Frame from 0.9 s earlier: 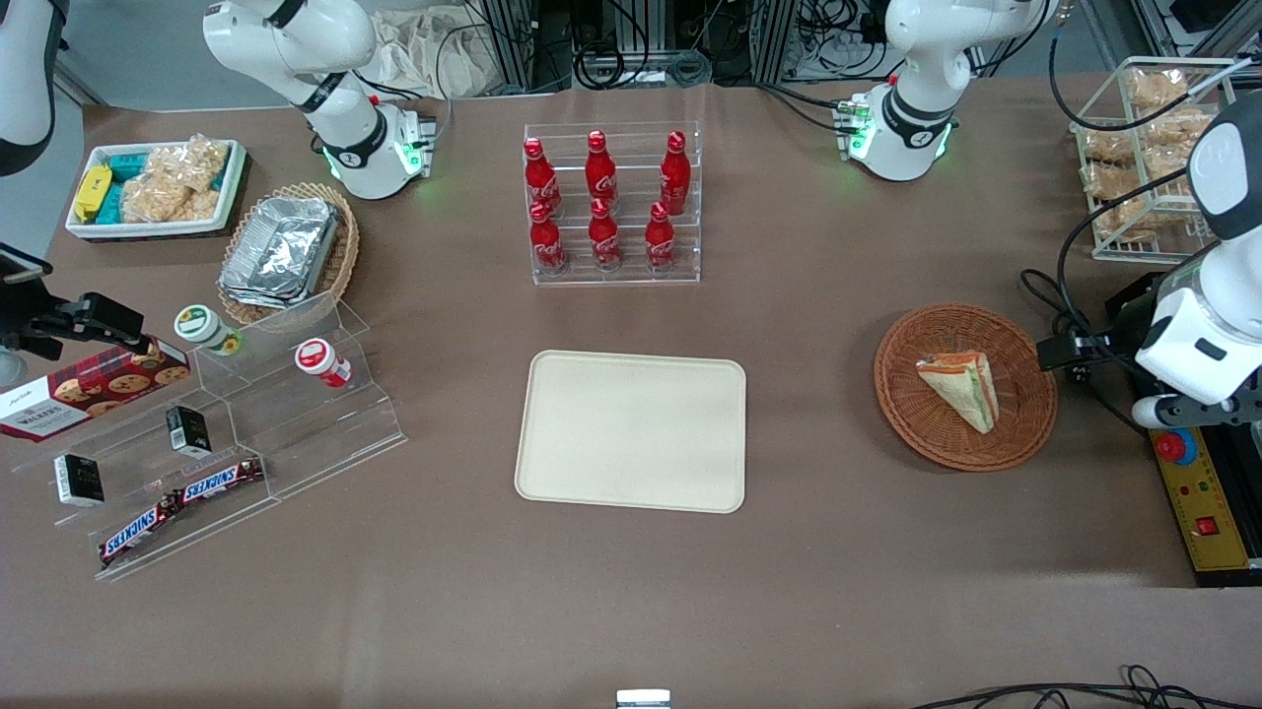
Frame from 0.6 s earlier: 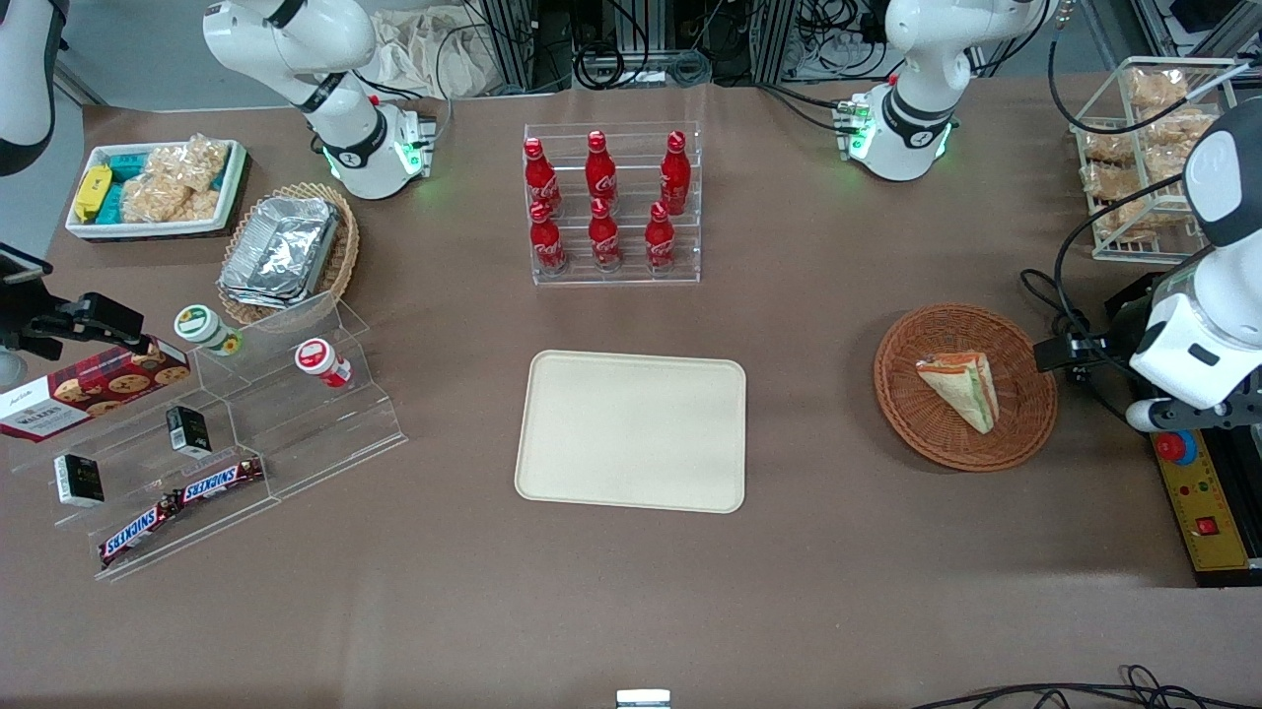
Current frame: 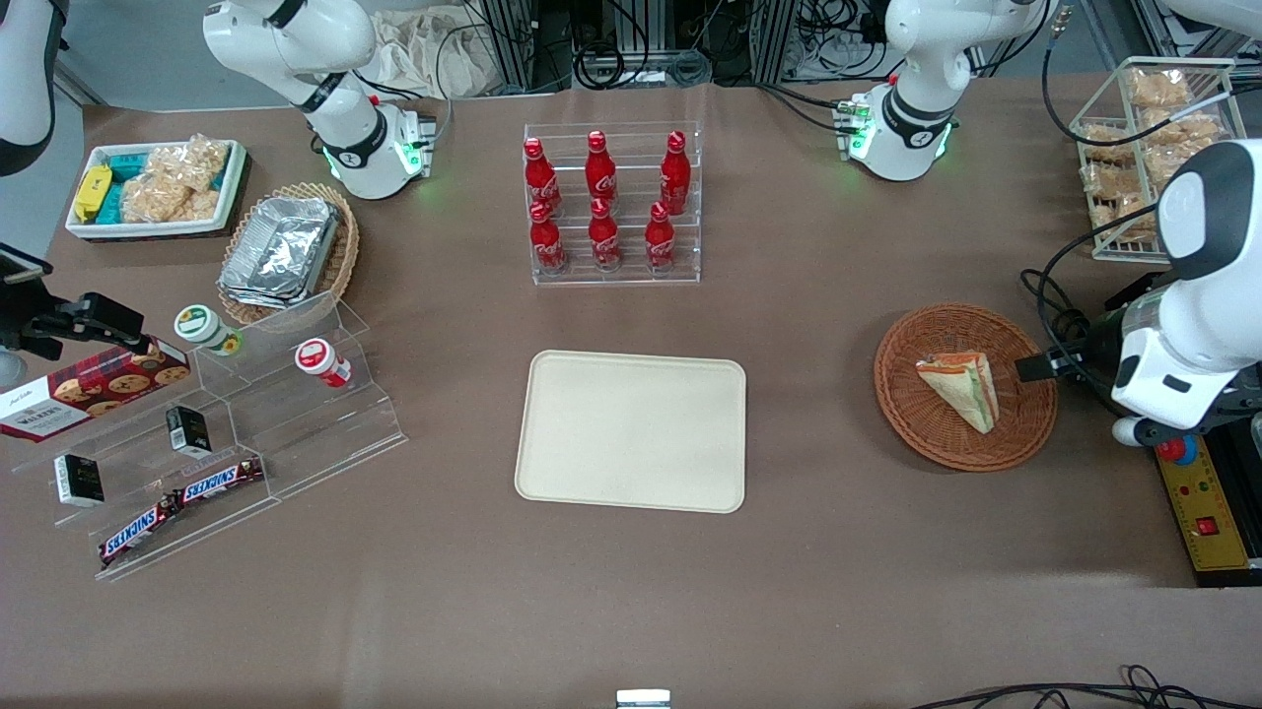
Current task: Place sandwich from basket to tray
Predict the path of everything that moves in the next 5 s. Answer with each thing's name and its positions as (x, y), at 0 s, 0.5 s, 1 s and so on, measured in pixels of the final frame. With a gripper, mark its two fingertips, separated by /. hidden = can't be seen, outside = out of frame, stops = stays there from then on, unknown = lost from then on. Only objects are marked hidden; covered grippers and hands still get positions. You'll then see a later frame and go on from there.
gripper: (1025, 379)/(1089, 357) (1006, 389)/(1056, 353) (992, 389)/(1027, 351) (985, 394)/(1014, 353) (976, 400)/(1003, 359) (962, 400)/(987, 361) (958, 391)/(969, 376) (988, 374)/(998, 364) (917, 373)/(930, 369) (767, 406)/(780, 406) (722, 421)/(733, 421)

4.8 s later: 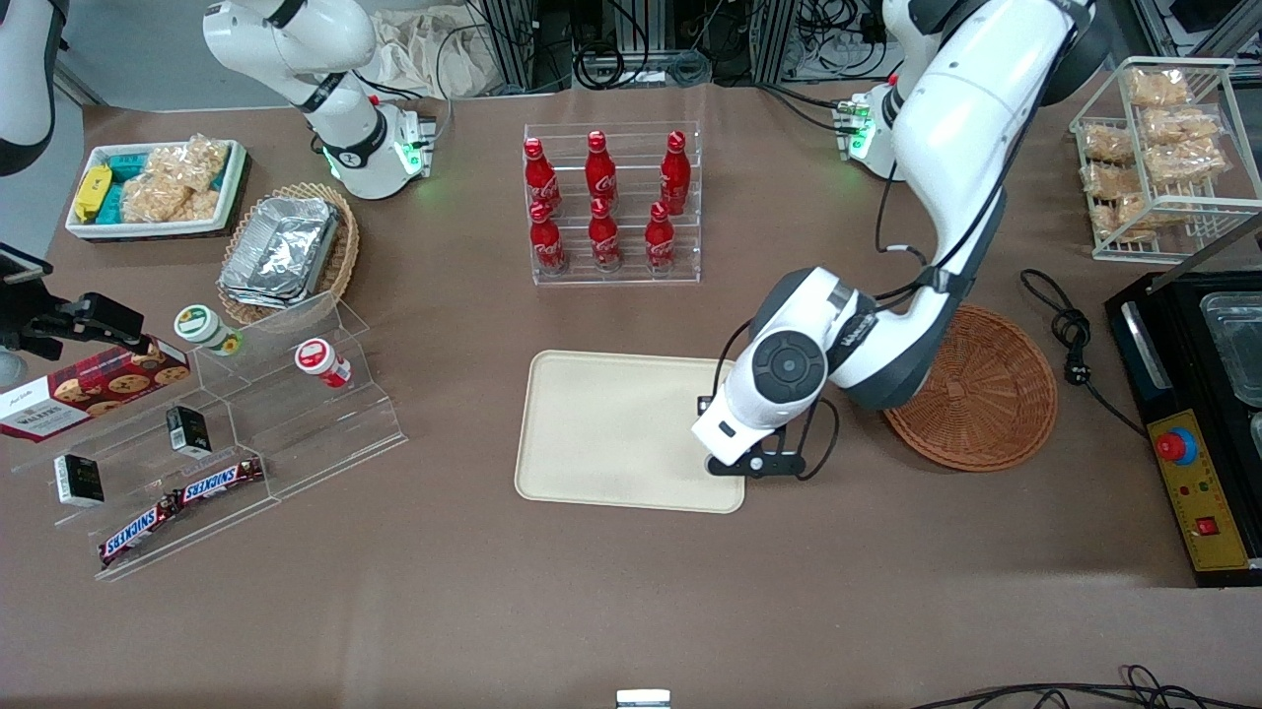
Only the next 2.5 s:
gripper: (731, 420)/(743, 419) (711, 423)/(722, 422) (704, 430)/(743, 427) (748, 431)/(810, 420) (848, 408)/(919, 401) (915, 354)/(987, 356)

